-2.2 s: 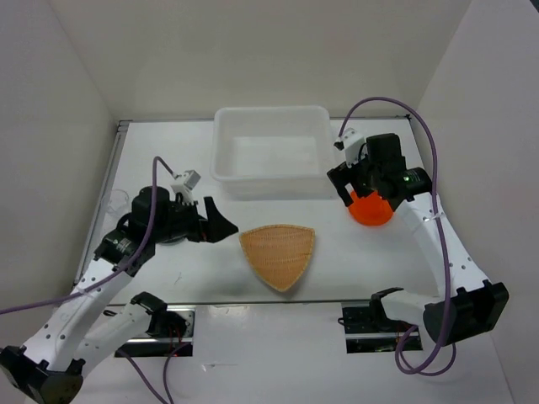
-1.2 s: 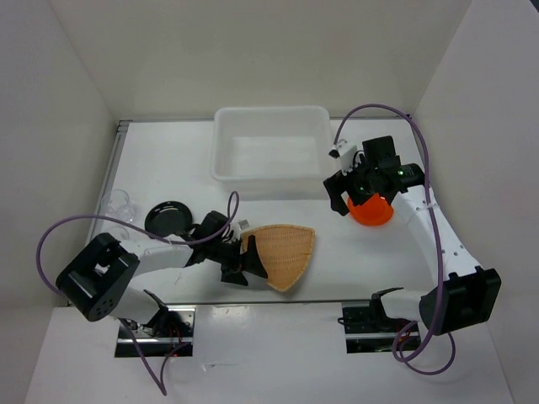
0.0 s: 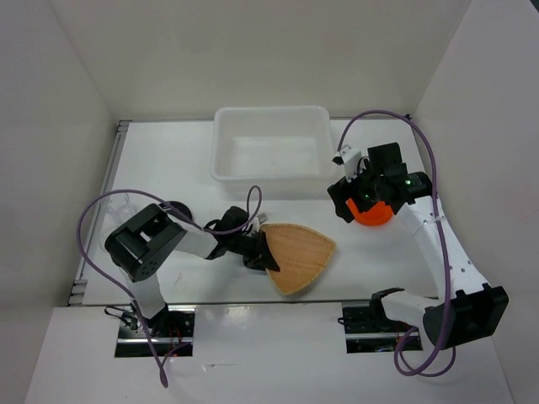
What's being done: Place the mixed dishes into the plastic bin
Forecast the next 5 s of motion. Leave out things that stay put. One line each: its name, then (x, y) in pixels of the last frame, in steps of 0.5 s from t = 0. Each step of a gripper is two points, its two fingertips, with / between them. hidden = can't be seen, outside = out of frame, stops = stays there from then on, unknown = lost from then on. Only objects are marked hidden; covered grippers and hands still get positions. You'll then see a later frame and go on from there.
woven fan-shaped tray: (295, 256) (304, 181) (297, 128) (291, 129) (287, 131) (293, 144) (290, 149) stops
robot's left gripper: (278, 270)/(279, 269) (281, 230)/(282, 230) (279, 132)/(280, 131) (280, 131)/(281, 130) (274, 143)/(274, 142) (278, 155)/(279, 154) (280, 164)/(288, 157) (265, 167)/(286, 153) (227, 105)/(259, 96) (172, 153)/(205, 146) (158, 160)/(189, 151)
robot's right gripper: (337, 213)/(359, 195) (348, 210)/(372, 196) (371, 196)/(402, 190) (384, 195)/(418, 193) (386, 192)/(419, 191) (387, 192)/(420, 191) (387, 192)/(420, 191) (386, 193)/(419, 192) (368, 196)/(396, 191) (378, 201)/(405, 200) (380, 211)/(401, 211)

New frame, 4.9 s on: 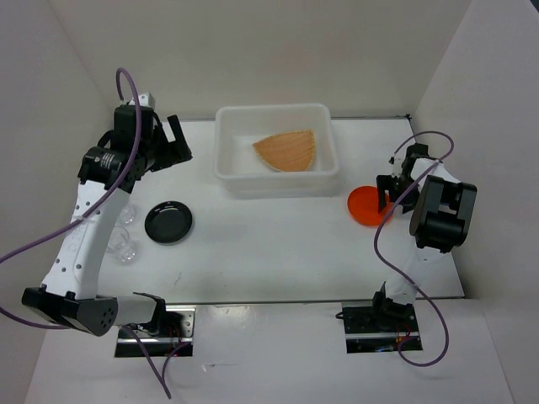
orange plate: (371, 205) (370, 206) (383, 207) (380, 205) (376, 206) (364, 209) (358, 198) (360, 166) (343, 134) (295, 138) (287, 146)
robot's left gripper: (157, 160)/(189, 151) (154, 165)/(185, 154) (148, 174)/(179, 163) (149, 182)/(179, 170) (150, 186)/(179, 172) (148, 190)/(177, 175) (149, 193)/(178, 178) (149, 190)/(178, 176) (146, 188)/(175, 173) (142, 193)/(169, 176) (148, 216)/(175, 198)
robot's right gripper: (379, 211)/(402, 211) (390, 206)/(390, 206) (410, 181)/(410, 181) (394, 212)/(417, 216) (390, 206)/(404, 210) (373, 214)/(375, 216) (374, 218)/(374, 218) (386, 194)/(386, 194) (356, 125)/(356, 125) (311, 136)/(311, 136) (298, 140)/(310, 133)

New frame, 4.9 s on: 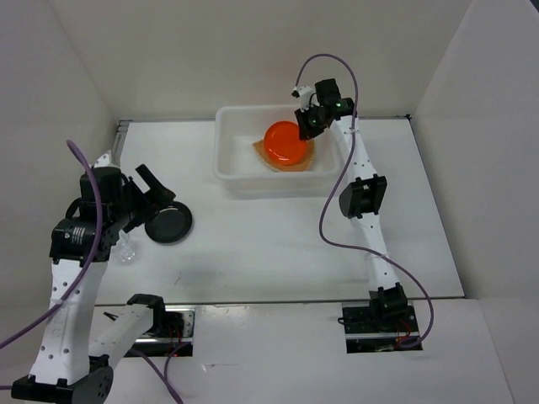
black plate: (168, 222) (168, 222) (168, 222) (168, 222) (168, 222) (171, 220) (184, 206) (178, 192) (167, 153) (187, 115) (254, 116)
robot's left gripper: (146, 212)/(173, 193) (158, 218)/(184, 204) (173, 229)/(192, 211) (169, 235)/(182, 211) (169, 246)/(176, 219) (173, 245)/(176, 221) (176, 226)/(176, 226) (163, 201)/(163, 201) (157, 178)/(157, 178) (173, 120)/(173, 120) (247, 117)/(247, 117)
robot's right gripper: (300, 139)/(303, 137) (302, 131)/(322, 120) (328, 154)/(351, 141) (359, 199)/(384, 192) (366, 203)/(393, 200) (369, 200)/(397, 197) (377, 201)/(407, 198) stops

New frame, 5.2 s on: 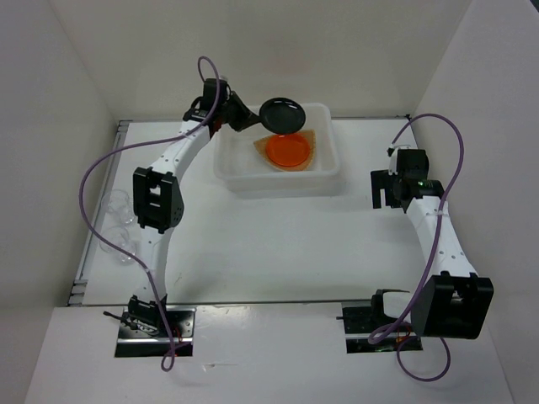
black plate: (282, 116) (292, 135) (287, 146) stops
clear plastic cup: (120, 206) (120, 206) (120, 206) (120, 206) hidden (120, 206) (120, 206) (128, 201) (184, 97) (243, 152) (236, 162)
robot's left gripper: (260, 120)/(260, 120) (273, 141)/(273, 141) (265, 153)/(265, 153) (248, 136)/(264, 123) (123, 123)/(147, 102) (114, 198)/(137, 179) (119, 204)/(140, 186) (131, 198)/(132, 197) (199, 88)/(200, 88) (255, 158)/(256, 158) (241, 166)/(249, 167)
robot's right gripper: (380, 202)/(409, 200) (380, 203)/(409, 201) (379, 203)/(409, 201) (379, 203)/(409, 201) (372, 204)/(401, 200) stops

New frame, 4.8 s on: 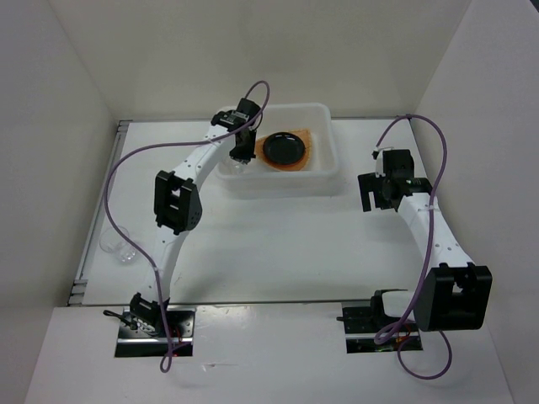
clear plastic cup: (118, 243) (118, 243) (118, 243) (118, 243) (120, 240) (151, 172) (183, 104) (230, 115) (235, 136) (234, 142) (235, 143)
robot's left gripper: (245, 163)/(246, 163) (233, 156)/(254, 158) (123, 177)/(150, 159) (122, 242)/(143, 219) (118, 243)/(138, 221) (121, 195)/(121, 195) (184, 83)/(184, 83) (244, 109)/(244, 109) (242, 138)/(242, 138) (229, 137)/(242, 135) (198, 102)/(226, 93)

